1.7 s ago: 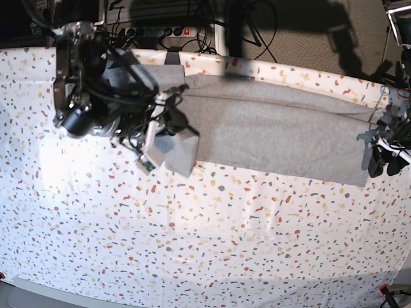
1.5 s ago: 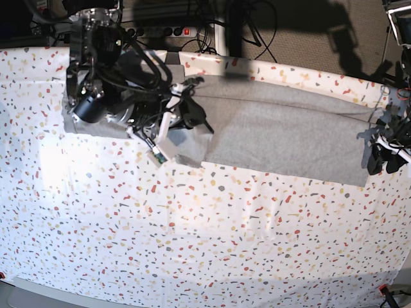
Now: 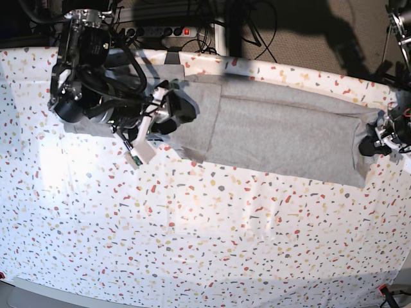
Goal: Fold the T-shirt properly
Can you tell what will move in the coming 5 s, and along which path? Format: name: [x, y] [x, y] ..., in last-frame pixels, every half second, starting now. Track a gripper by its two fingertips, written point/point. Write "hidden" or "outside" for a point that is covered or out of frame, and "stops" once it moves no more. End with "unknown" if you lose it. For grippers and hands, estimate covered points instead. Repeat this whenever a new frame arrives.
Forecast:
grey T-shirt: [225, 122] [251, 126] [244, 124] [233, 122] [232, 122] [232, 122] [232, 122] [221, 123] [213, 125] [239, 129] [261, 131]
robot's left gripper: [368, 141]/[358, 144] [399, 155]/[397, 155] [374, 153]/[373, 153] [297, 150]/[296, 150] [276, 157]/[266, 153] [335, 184]/[320, 177] [335, 184]/[320, 178] [335, 184]/[320, 178] [336, 180]/[320, 173] stops
robot's right gripper: [192, 124]/[176, 137] [190, 126]/[175, 139] [191, 137]/[175, 150] [189, 140]/[173, 153] [188, 138]/[171, 151] [119, 117]/[104, 125] [131, 110]/[118, 114] [144, 119]/[143, 119] [120, 147]/[118, 148] [241, 158]/[239, 160] [307, 150]/[305, 152]

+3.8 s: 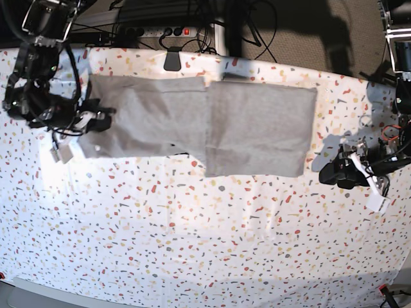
grey T-shirt: [203, 124] [229, 127] [255, 131] [263, 130] [266, 128] [268, 127] [268, 128] [264, 131] [258, 139] [251, 147] [250, 148]
robot's left gripper: [335, 181]/[320, 174] [336, 179]/[320, 172] [336, 179]/[320, 172] [336, 178]/[320, 172] [336, 178]/[320, 172] [319, 165]/[311, 160] [293, 104]/[293, 104] [301, 102]/[301, 102] [303, 153]/[303, 153] [280, 171]/[280, 171] [324, 133]/[323, 133]
robot's right gripper: [108, 134]/[107, 134] [184, 158]/[183, 159] [285, 154]/[283, 156] [317, 136]/[315, 137] [351, 124]/[341, 139] [274, 172]/[273, 173] [244, 163]/[244, 163] [229, 158]/[229, 159] [238, 127]/[237, 127] [250, 125]/[250, 126] [185, 105]/[184, 106]

